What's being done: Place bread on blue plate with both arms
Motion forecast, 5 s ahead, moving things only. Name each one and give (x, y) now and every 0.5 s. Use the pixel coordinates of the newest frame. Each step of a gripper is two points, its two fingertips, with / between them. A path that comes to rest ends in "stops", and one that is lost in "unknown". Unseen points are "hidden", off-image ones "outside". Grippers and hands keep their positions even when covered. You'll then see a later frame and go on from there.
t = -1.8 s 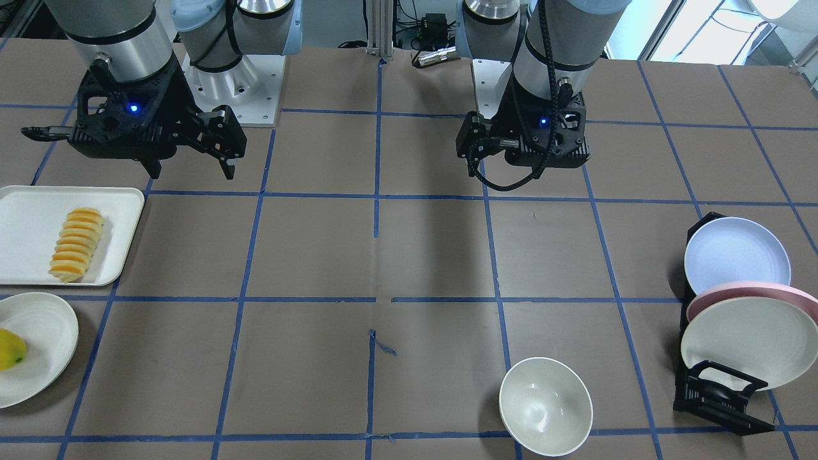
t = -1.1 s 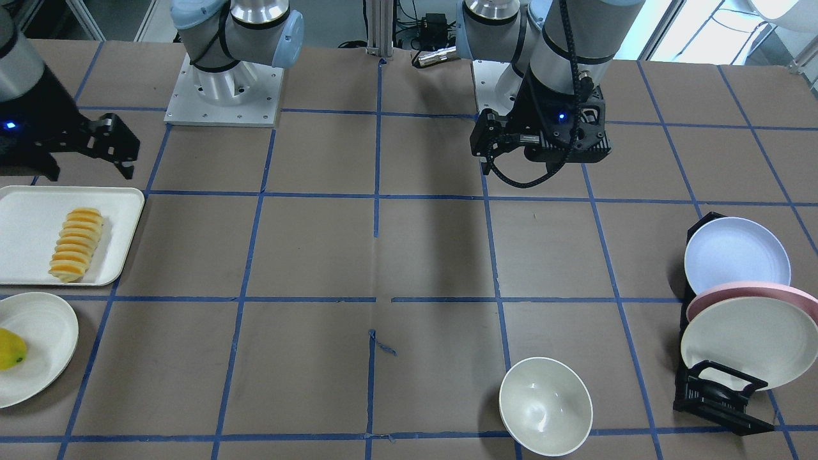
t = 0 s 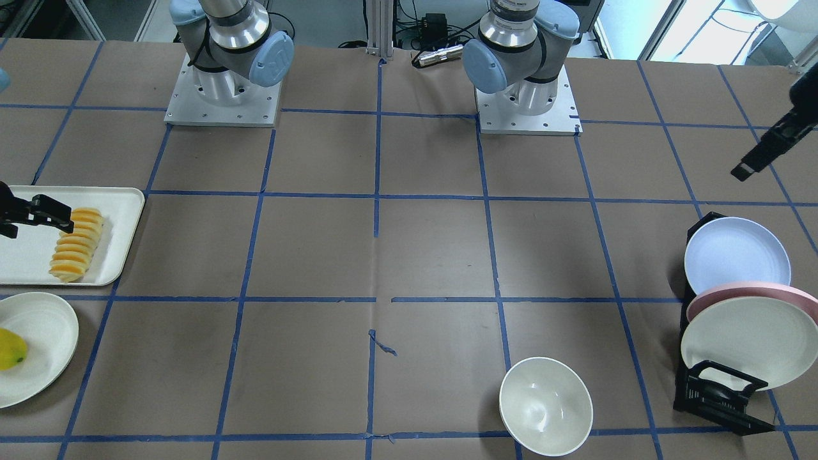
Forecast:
ridged yellow bread: (77, 244) (77, 244) (77, 244) (73, 244) (64, 245) (56, 245) (41, 247) (25, 249) (10, 250) (19, 256) (49, 260)
blue plate: (738, 258) (738, 258) (738, 258) (738, 258) (738, 258) (738, 258) (742, 253) (746, 248) (750, 243) (771, 208) (734, 194)
robot's left gripper: (765, 149)/(734, 177) outside/(806, 193) (804, 199)/(791, 232) (783, 217)/(771, 249) (774, 223)/(762, 253) (765, 230)/(758, 251) (761, 236)/(759, 242) (762, 231)/(762, 231) (770, 211)/(770, 211) (802, 174)/(802, 174) (808, 122)/(808, 122)
robot's right gripper: (68, 227)/(15, 231) (82, 235)/(32, 242) (96, 238)/(50, 242) (98, 244)/(53, 246) (84, 244)/(57, 245) (60, 247)/(53, 247) (39, 250)/(33, 250) (22, 251)/(15, 252) (8, 254)/(1, 254) (18, 256)/(10, 257) (63, 258)/(56, 258)

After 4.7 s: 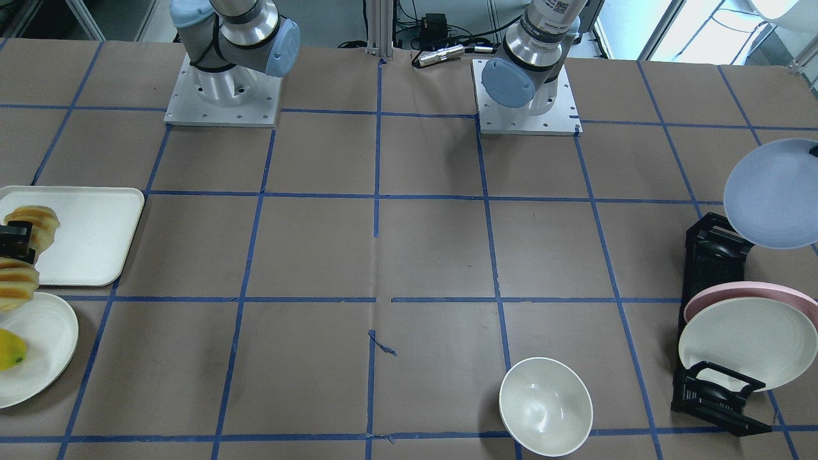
ridged yellow bread: (23, 258) (69, 261) (115, 263) (174, 269) (233, 272) (278, 268) (322, 264) (340, 266) (355, 270) stops
blue plate: (780, 193) (701, 195) (622, 197) (512, 212) (420, 237) (401, 259) (382, 282) stops
robot's left gripper: (814, 152)/(814, 152) (787, 113)/(787, 113) (691, 148)/(691, 148) (558, 198)/(558, 198) (455, 237)/(455, 237) (420, 271)/(420, 271) (431, 289)/(422, 287) (453, 295)/(414, 288) (489, 254)/(441, 251) (554, 186)/(496, 188) (579, 154)/(517, 157)
robot's right gripper: (30, 257)/(22, 257) (90, 259)/(82, 259) (114, 260)/(107, 260) (180, 268)/(173, 268) (248, 274)/(241, 273) (297, 271)/(291, 270) (327, 262)/(321, 262) (347, 267)/(341, 266) (372, 272)/(366, 271) (386, 274)/(353, 270) (389, 280)/(345, 275)

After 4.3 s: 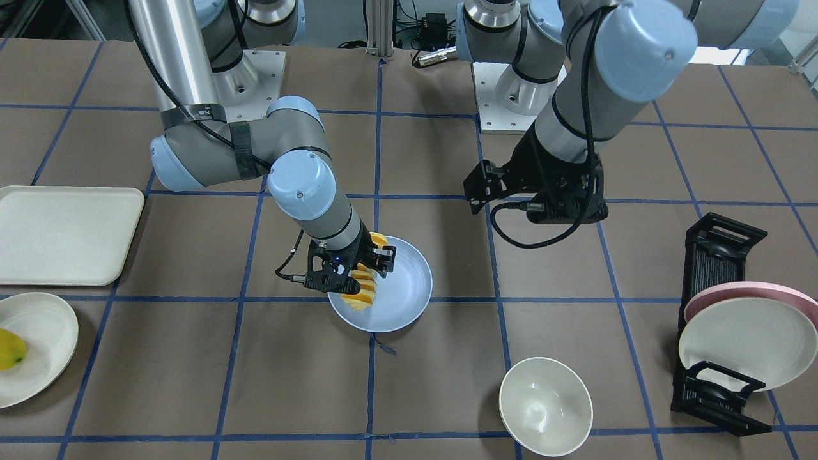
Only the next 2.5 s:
robot's left gripper: (527, 211)/(473, 211) (578, 162)/(517, 166) (574, 149)/(512, 150) (561, 157)/(499, 155) (571, 168)/(508, 167) (577, 169)/(513, 168)
robot's right gripper: (381, 272)/(360, 270) (390, 277)/(346, 272) (362, 285)/(314, 280) (244, 222)/(182, 221) (231, 159)/(165, 159) (227, 162)/(159, 163)

